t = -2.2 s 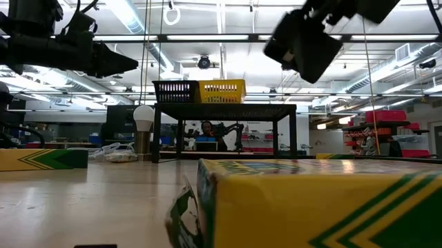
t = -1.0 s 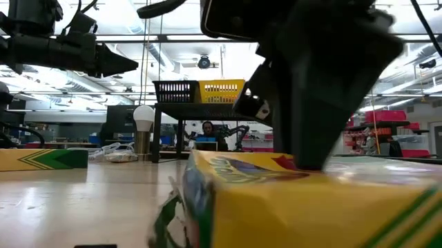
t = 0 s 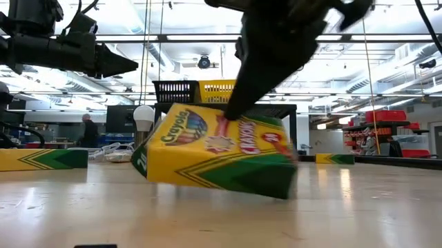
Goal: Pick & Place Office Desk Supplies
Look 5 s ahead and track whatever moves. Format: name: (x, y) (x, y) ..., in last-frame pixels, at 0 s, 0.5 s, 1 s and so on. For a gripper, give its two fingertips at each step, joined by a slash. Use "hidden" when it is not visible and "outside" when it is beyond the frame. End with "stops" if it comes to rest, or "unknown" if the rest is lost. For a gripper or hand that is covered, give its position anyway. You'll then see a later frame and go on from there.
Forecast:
yellow Crayola crayon box: (218, 151) (195, 137) (177, 69) (173, 23) (172, 11) (176, 11) (179, 10) (179, 7) (180, 4) (180, 2) (187, 20)
robot's left gripper: (136, 68)/(137, 66) (137, 68)/(137, 66) (133, 51)/(128, 45) (129, 27)/(117, 16) (146, 27)/(132, 9) (162, 22)/(152, 3) (169, 28)/(163, 8) (176, 17)/(174, 12) (176, 17)/(176, 17) (177, 18)/(177, 18) (179, 33)/(179, 33)
robot's right gripper: (228, 119)/(228, 119) (212, 109)/(212, 109) (192, 59)/(192, 59) (189, 1)/(189, 1) outside outside outside outside outside outside outside

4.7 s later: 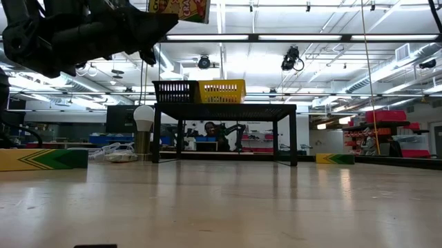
yellow Crayola crayon box: (180, 1) (191, 32) (219, 38) (246, 45) (268, 50) (272, 46) (308, 31) (369, 15) hidden hidden (383, 104)
robot's left gripper: (176, 18)/(176, 18) (182, 50)/(182, 50) (218, 75)/(218, 75) (242, 70)/(242, 70) (249, 68)/(249, 68) (247, 60)/(246, 58) (216, 40)/(199, 27) (222, 24)/(204, 11) (236, 34)/(224, 22) (240, 13)/(232, 1) (232, 2)/outside
robot's right gripper: outside outside outside/(253, 12) (265, 32)/(267, 44) (258, 46)/(260, 52) (259, 50)/(260, 52) (284, 25)/(282, 27) outside outside outside (388, 120)/(375, 120)

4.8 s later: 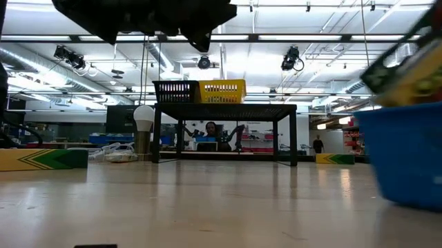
yellow Crayola crayon box: (428, 100) (316, 111) (247, 116) (236, 110) (240, 104) (260, 104) (275, 103) stops
blue plastic basket: (423, 156) (323, 153) (256, 152) (250, 152) stops
robot's left gripper: (235, 9)/outside (225, 2)/outside (186, 13)/(183, 10) (147, 22)/(146, 19) (133, 68)/(133, 65) (134, 65)/(133, 62) (133, 52)/(128, 45) (165, 46)/(156, 37) (205, 66)/(204, 66) (240, 71)/(240, 70) (251, 61)/(251, 61)
robot's right gripper: outside (298, 126)/(295, 127) (244, 125)/(243, 125) (232, 117)/(230, 118) (235, 100)/(230, 103) (260, 86)/(249, 91) (279, 100)/(265, 103) stops

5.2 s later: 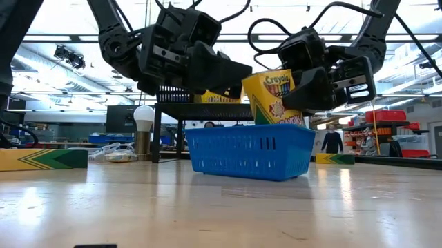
yellow Crayola crayon box: (275, 105) (279, 101) (281, 107) (278, 118) (276, 126) stops
robot's left gripper: (249, 70)/(249, 70) (244, 66)/(244, 66) (250, 67)/(250, 67) (251, 72)/(251, 72) (249, 71)/(249, 71) (240, 48)/(240, 48) (226, 24)/(225, 24) (198, 28)/(198, 28) (160, 17)/(158, 17) (173, 42)/(173, 42) (167, 54)/(167, 54)
robot's right gripper: (280, 100)/(266, 103) (285, 97)/(270, 100) (288, 99)/(272, 103) (284, 101)/(254, 109) (276, 95)/(256, 102) (269, 67)/(244, 77) (258, 10)/(242, 23) (299, 74)/(296, 77) (321, 117)/(323, 115) (332, 146)/(334, 142) (323, 151)/(324, 147)

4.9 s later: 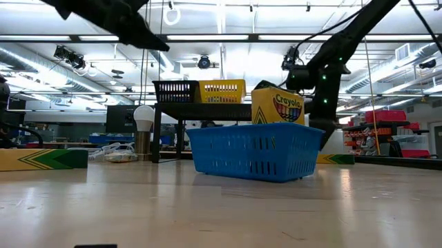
crayon box with blue-green back: (335, 159) (340, 160) (345, 160) (355, 161) (388, 165) (413, 170) (413, 170) (409, 170) (399, 170) (417, 170) (411, 96)
robot's left gripper: (168, 48)/(168, 48) (167, 60)/(167, 60) (167, 60)/(167, 60) (167, 58)/(167, 57) (167, 53)/(166, 53) (174, 57)/(173, 56) (181, 41)/(180, 41) (189, 49)/(187, 47) (192, 45)/(190, 44) (190, 37)/(188, 36) (185, 24)/(183, 22)
robot's right gripper: (320, 149)/(321, 144) (332, 157)/(332, 152) (342, 159)/(342, 159) (351, 157)/(351, 157) (389, 156)/(389, 156) outside outside (440, 147)/(396, 144) (406, 186)/(381, 172) (411, 168)/(410, 167) (422, 66)/(422, 66)

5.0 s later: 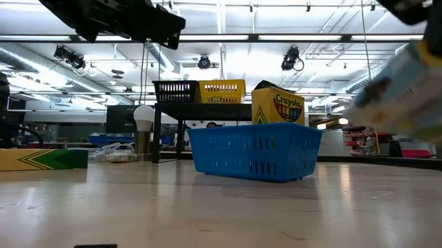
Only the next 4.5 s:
crayon box with blue-green back: (411, 96) (356, 10) hidden hidden hidden hidden (183, 1) (207, 8) (226, 48) (236, 65)
robot's left gripper: (185, 24)/(183, 22) (172, 2)/outside (195, 2)/outside outside outside outside outside outside (227, 55)/(228, 50) (228, 70)/(231, 66)
robot's right gripper: (422, 66)/(422, 66) outside outside outside outside outside outside outside (260, 12)/(255, 20) (253, 22)/(247, 34)

